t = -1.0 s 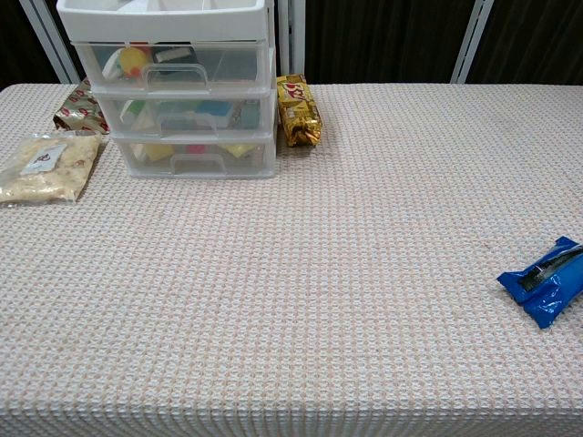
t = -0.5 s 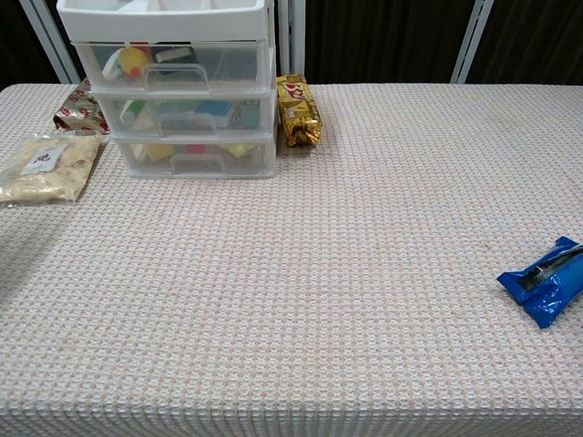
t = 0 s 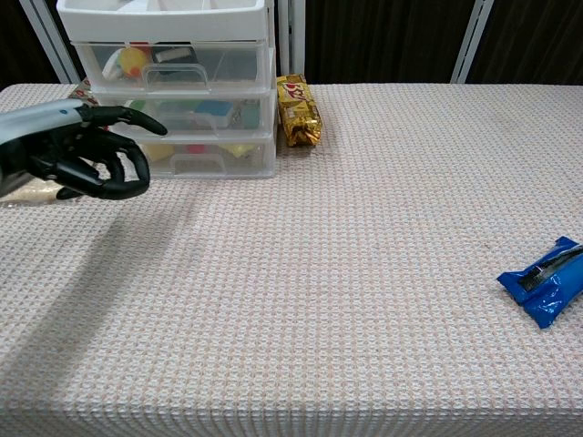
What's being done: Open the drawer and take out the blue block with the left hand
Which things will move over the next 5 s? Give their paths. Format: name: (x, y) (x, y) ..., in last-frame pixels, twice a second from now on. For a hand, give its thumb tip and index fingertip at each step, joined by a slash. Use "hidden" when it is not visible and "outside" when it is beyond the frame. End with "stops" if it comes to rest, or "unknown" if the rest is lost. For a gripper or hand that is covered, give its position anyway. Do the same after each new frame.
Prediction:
clear plastic drawer: (188, 114) (188, 114) (188, 114) (188, 114) (189, 116) (188, 124) (187, 127) (187, 127) (186, 130) (184, 141) (181, 154)
blue and white block: (214, 113) (214, 113) (214, 113) (214, 113) (216, 115) (216, 124) (215, 131) (215, 131) (215, 134) (214, 149) (211, 170)
left robot hand: (146, 185)/(166, 132) (198, 158)/(207, 130) (197, 145)/(197, 123) (206, 136)/(210, 120) (204, 135)/(214, 124) (196, 151)/(210, 137) (171, 177)/(186, 150) (128, 134)/(155, 99) (143, 145)/(173, 112) (144, 173)/(174, 153) (129, 192)/(168, 169)

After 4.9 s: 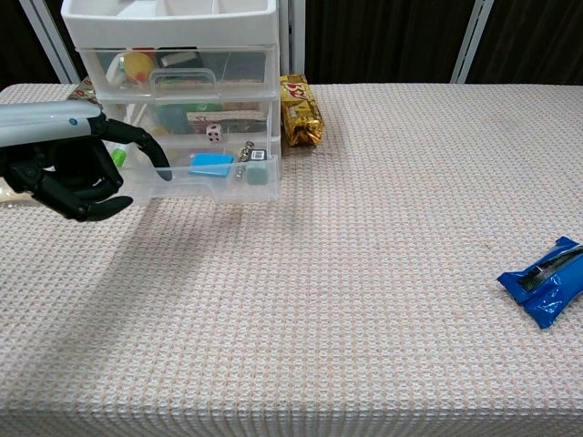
blue and white block: (211, 169) (211, 172) (211, 173) (211, 174) (211, 175) (216, 169) (220, 168) (216, 160) (217, 123) (250, 264) (253, 282)
left robot hand: (131, 199)/(169, 178) (120, 162)/(167, 133) (126, 148)/(174, 111) (156, 168)/(196, 127) (181, 177)/(220, 141) (197, 177)/(234, 147) (202, 180)/(237, 156) (200, 175)/(233, 147) (196, 145)/(237, 103) (224, 280)/(277, 250) (187, 207)/(272, 112)

